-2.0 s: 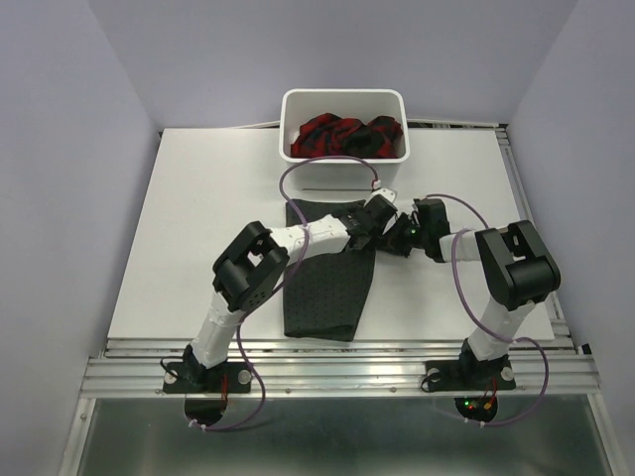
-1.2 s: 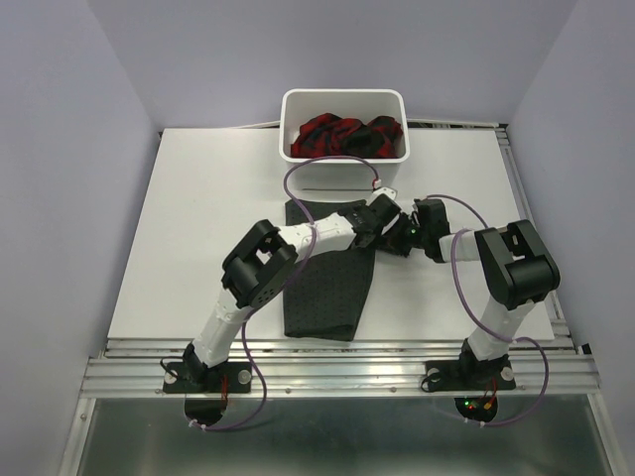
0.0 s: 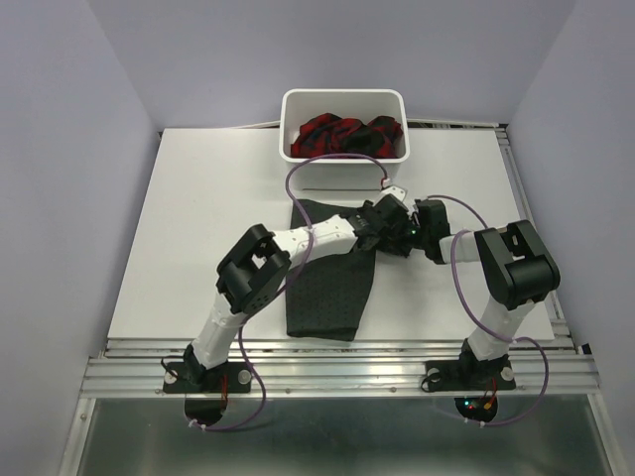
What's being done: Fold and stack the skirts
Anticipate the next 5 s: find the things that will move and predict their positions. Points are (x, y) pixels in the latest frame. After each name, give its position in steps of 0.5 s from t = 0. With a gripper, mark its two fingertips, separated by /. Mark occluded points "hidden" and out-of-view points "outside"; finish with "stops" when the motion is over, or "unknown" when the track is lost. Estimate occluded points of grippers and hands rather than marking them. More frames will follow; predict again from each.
robot's left gripper: (366, 233)/(382, 240) (344, 237)/(359, 266) (350, 311)/(348, 332) (349, 307)/(347, 326) (341, 310)/(339, 327) (340, 308)/(337, 331) (338, 321)/(337, 323) (336, 321)/(334, 332) (340, 281)/(340, 318) (329, 299)/(326, 333) (334, 325)/(327, 353)
robot's right gripper: (374, 243)/(374, 243) (373, 240)/(373, 240) (372, 237)/(372, 237) (372, 237)/(372, 237) (372, 237)/(372, 237) (372, 237)/(372, 237) (373, 237)/(373, 237) (373, 237)/(373, 237) (383, 227)/(403, 234) (342, 259)/(351, 258) (338, 303)/(340, 302)

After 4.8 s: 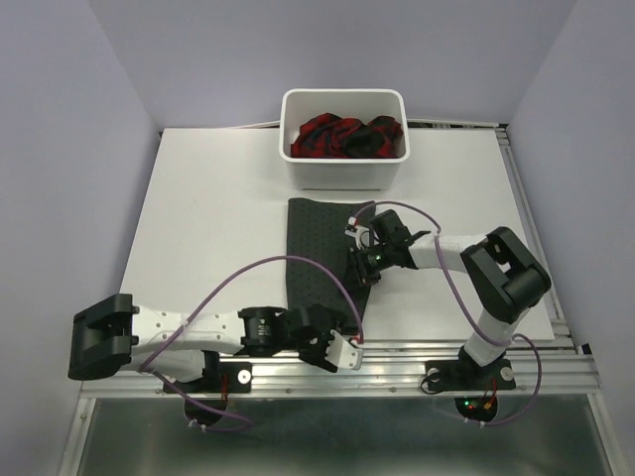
dark grey dotted skirt: (328, 266) (328, 267) (328, 268) (328, 269) (328, 277) (339, 288) (340, 287) (339, 282) (338, 277) stops
robot's left gripper: (335, 317)/(329, 347) (333, 327)/(327, 351) (330, 317)/(325, 347) (329, 324)/(324, 348) (332, 338)/(331, 342) (344, 345)/(343, 350) (336, 315)/(335, 319) (337, 269)/(336, 273) (341, 249)/(340, 253) (345, 237)/(342, 251) (342, 216)/(340, 248)
robot's right gripper: (339, 293)/(342, 293) (336, 305)/(338, 304) (335, 312)/(337, 312) (338, 317)/(339, 316) (331, 287)/(335, 286) (337, 236)/(344, 233) (342, 248)/(344, 246) (341, 254)/(342, 254) (342, 258)/(343, 257) (342, 258)/(343, 257) (341, 235)/(346, 232)

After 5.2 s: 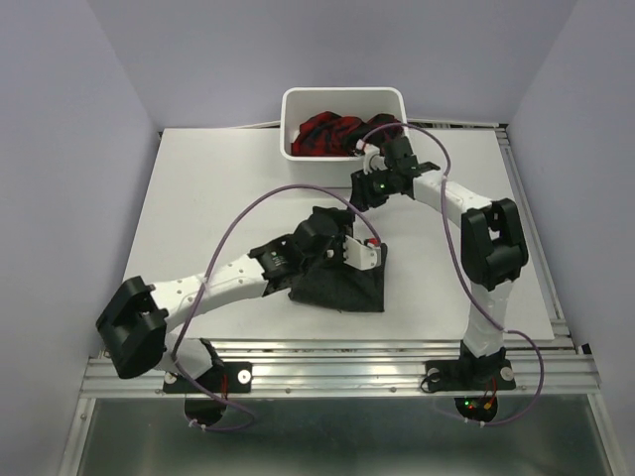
dark grey dotted skirt: (339, 274) (338, 275) (338, 275) (338, 274) (337, 273) (336, 273) (336, 273) (304, 246) (244, 221) (215, 195) (210, 184)
robot's left gripper: (337, 211)/(339, 244) (303, 214)/(322, 245) (311, 245)/(325, 250) (316, 252)/(330, 253) (310, 251)/(324, 250) (307, 228)/(330, 235) (320, 249)/(351, 258) (301, 243)/(331, 245) (213, 220)/(242, 218) (195, 176)/(222, 185) (191, 140)/(216, 155)
robot's right gripper: (348, 210)/(356, 206) (363, 199)/(371, 197) (350, 292)/(352, 289) (339, 291)/(343, 286) (364, 260)/(370, 257) (347, 254)/(368, 244) (390, 208)/(417, 206) (388, 215)/(415, 213) stops

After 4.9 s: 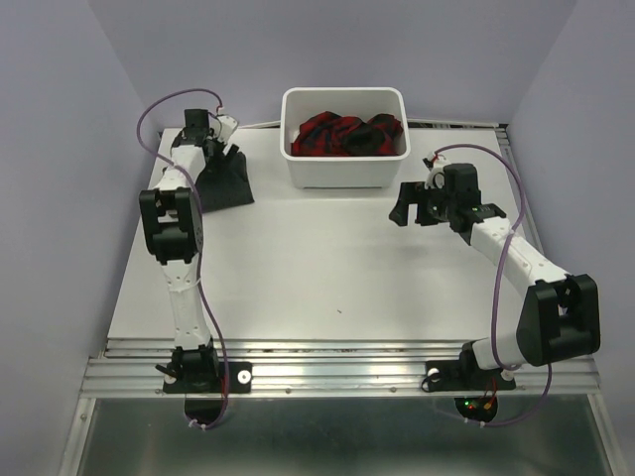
dark grey dotted skirt: (210, 184) (210, 184) (210, 184) (210, 184) (210, 170) (212, 158) (211, 152) stops
robot's left gripper: (196, 155)/(220, 170) (167, 114)/(205, 119) (186, 211)/(218, 209) (195, 213)/(224, 212) (194, 194)/(222, 197) (197, 184)/(224, 185) (198, 178)/(225, 177) (165, 119)/(206, 126) (202, 180)/(234, 182) stops
robot's right gripper: (390, 215)/(417, 213) (390, 213)/(417, 211) (390, 213)/(417, 211) (390, 215)/(417, 213) (390, 215)/(416, 214) (389, 218)/(415, 217) (394, 208)/(422, 203) (392, 132)/(422, 125) (371, 124)/(397, 120) (350, 147)/(375, 142) (365, 149)/(365, 149)

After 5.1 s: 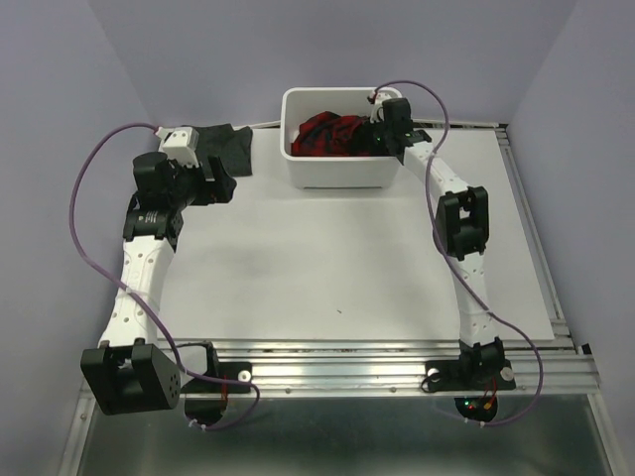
red plaid skirt: (346, 137) (354, 79) (387, 61) (411, 134) (360, 247) (336, 284) (337, 284) (337, 283) (331, 280) (306, 275) (305, 274)
robot's left gripper: (204, 181)/(235, 181) (207, 185)/(237, 185) (205, 185)/(236, 186) (208, 184)/(239, 187) (215, 181)/(244, 188) (223, 191)/(250, 200) (253, 229)/(274, 237) (261, 246)/(277, 254) (282, 229)/(282, 229) (265, 219)/(265, 219) (272, 229)/(272, 229)
robot's right gripper: (365, 146)/(365, 146) (384, 14)/(384, 14) outside (452, 2)/(452, 2) (356, 169)/(356, 169) (301, 280)/(313, 250) (368, 191)/(391, 180) (363, 218)/(376, 216) (363, 210)/(377, 207) (371, 205)/(388, 203) (354, 214)/(370, 213)

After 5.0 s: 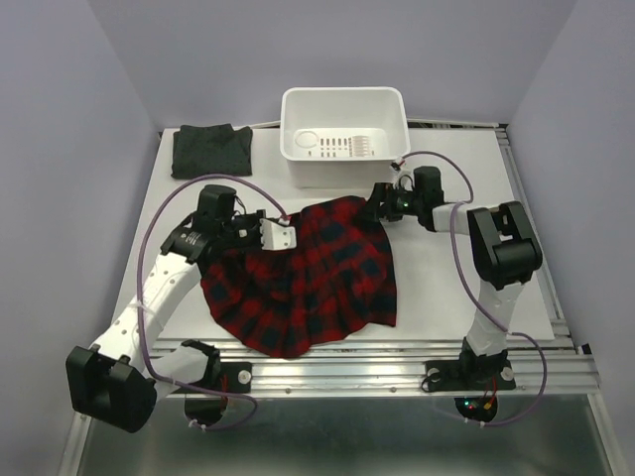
red plaid skirt: (305, 275) (308, 266) (333, 210) (339, 246) (339, 248) (339, 248) (339, 248) (338, 248) (337, 243) (340, 231) (353, 217)
robot's left gripper: (270, 229)/(270, 229) (267, 205)/(267, 205) (264, 189)/(264, 189) (275, 266)/(274, 292) (289, 253)/(293, 276) (295, 277)/(294, 290) (286, 279)/(288, 301) (274, 270)/(280, 291) (265, 261)/(274, 281) (271, 239)/(284, 262) (298, 273)/(300, 299)
robot's right gripper: (355, 214)/(371, 213) (372, 195)/(372, 195) (405, 179)/(405, 179) (412, 286)/(415, 252) (389, 272)/(395, 246) (366, 262)/(363, 249) (362, 260)/(357, 234) (364, 252)/(361, 241) (359, 220)/(359, 220) (381, 157)/(381, 157) (400, 137)/(400, 137)

